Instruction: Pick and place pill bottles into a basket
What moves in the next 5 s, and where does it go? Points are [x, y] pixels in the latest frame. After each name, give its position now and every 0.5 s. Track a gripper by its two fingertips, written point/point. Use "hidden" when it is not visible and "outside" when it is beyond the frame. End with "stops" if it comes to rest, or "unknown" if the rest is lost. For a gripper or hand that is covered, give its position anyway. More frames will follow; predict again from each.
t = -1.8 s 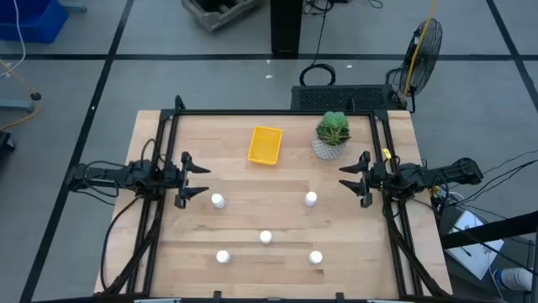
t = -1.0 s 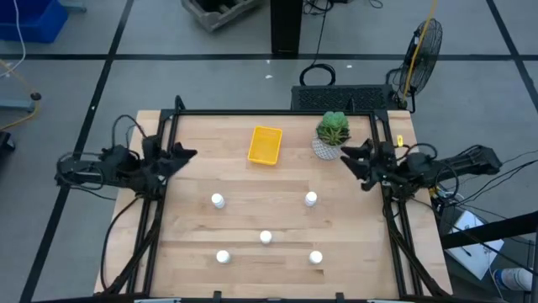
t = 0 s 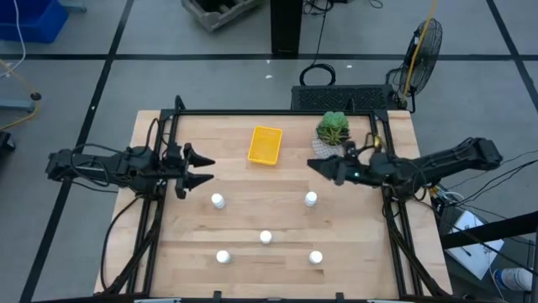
white pill bottle: [310, 199] [310, 199] [310, 199] [310, 199] hidden hidden hidden hidden [289, 171] [282, 148] [276, 124]
robot's right gripper: [310, 160]/[309, 158] [296, 160]/[296, 158] [303, 189]/[311, 186] [305, 196]/[319, 189] [303, 200]/[317, 193] [305, 199]/[315, 194] [306, 199]/[313, 196] [297, 192]/[302, 189] [292, 166]/[296, 165] [291, 131]/[295, 129] [292, 105]/[298, 103]

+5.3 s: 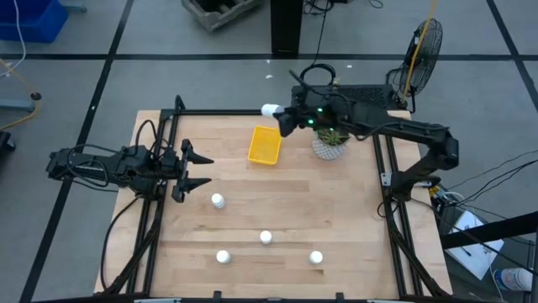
white pill bottle: [272, 110] hidden hidden hidden hidden hidden hidden hidden hidden hidden [273, 140]
robot's right gripper: [276, 112]/[282, 109] [269, 119]/[274, 115] [269, 126]/[275, 122] [271, 136]/[276, 132] [270, 143]/[275, 139] [272, 140]/[278, 135] [272, 141]/[278, 135] [270, 141]/[277, 133] [264, 132]/[272, 125] [267, 141]/[272, 132] [292, 168]/[293, 162]

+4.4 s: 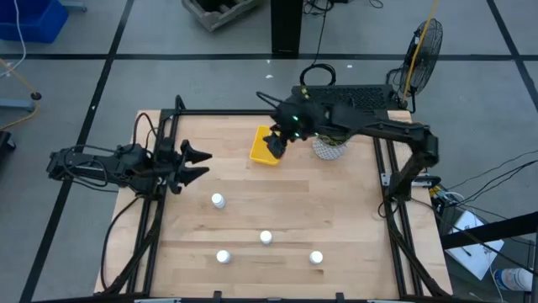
robot's left gripper: [213, 155]/[210, 168] [214, 157]/[212, 172] [215, 162]/[213, 178] [216, 170]/[213, 186] [216, 171]/[214, 187] [218, 173]/[216, 189] stops
robot's right gripper: [266, 137]/[272, 128] [287, 162]/[288, 155] [304, 185]/[303, 179] [307, 202]/[304, 193] [315, 219]/[315, 214] [315, 250]/[315, 247] [312, 268]/[312, 266] [311, 258]/[315, 253] [310, 264]/[319, 259] [312, 257]/[323, 254] [313, 256]/[322, 252]

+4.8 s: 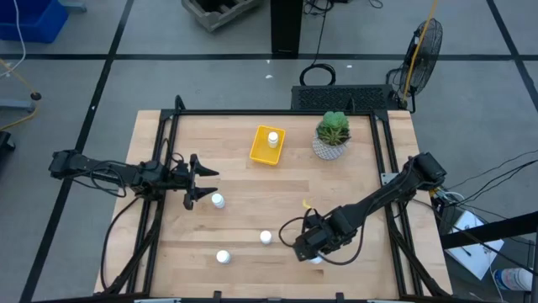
robot's right gripper: [310, 257]/[320, 253] [312, 257]/[321, 253] [311, 258]/[320, 254] [299, 264]/[307, 260] [310, 258]/[319, 255] [311, 254]/[320, 251] [307, 255]/[321, 251] [309, 262]/[325, 256] [311, 260]/[325, 255] [312, 262]/[321, 258] [309, 255]/[316, 253]

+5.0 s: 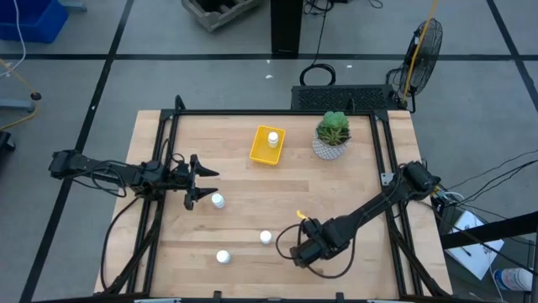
robot's right gripper: [309, 255]/[316, 253] [290, 210]/[298, 208] [266, 164]/[272, 163] [271, 137]/[278, 136] [271, 147]/[277, 144] [275, 154]/[280, 150] [270, 154]/[276, 150] [271, 155]/[276, 149] [271, 157]/[276, 151] [271, 161]/[276, 155] [271, 161]/[276, 155]

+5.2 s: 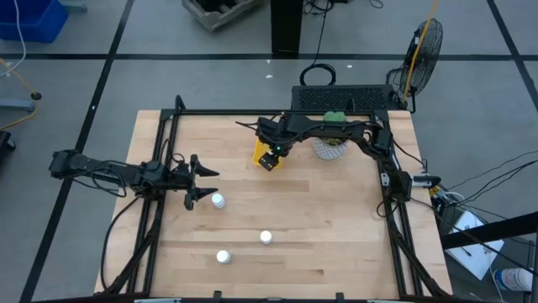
robot's left gripper: [220, 175]/[218, 190] [220, 175]/[218, 190] [220, 175]/[218, 190] [220, 175]/[218, 189] [220, 175]/[218, 190] [220, 174]/[218, 189] [220, 175]/[219, 189] [215, 162]/[210, 169] [214, 178]/[204, 187] [213, 192]/[209, 205] [211, 183]/[212, 196]
robot's right gripper: [269, 162]/[276, 154] [266, 159]/[275, 151] [268, 156]/[273, 149] [288, 171]/[288, 171] [326, 170]/[326, 170] [340, 166]/[340, 166] [343, 192]/[343, 191] stops

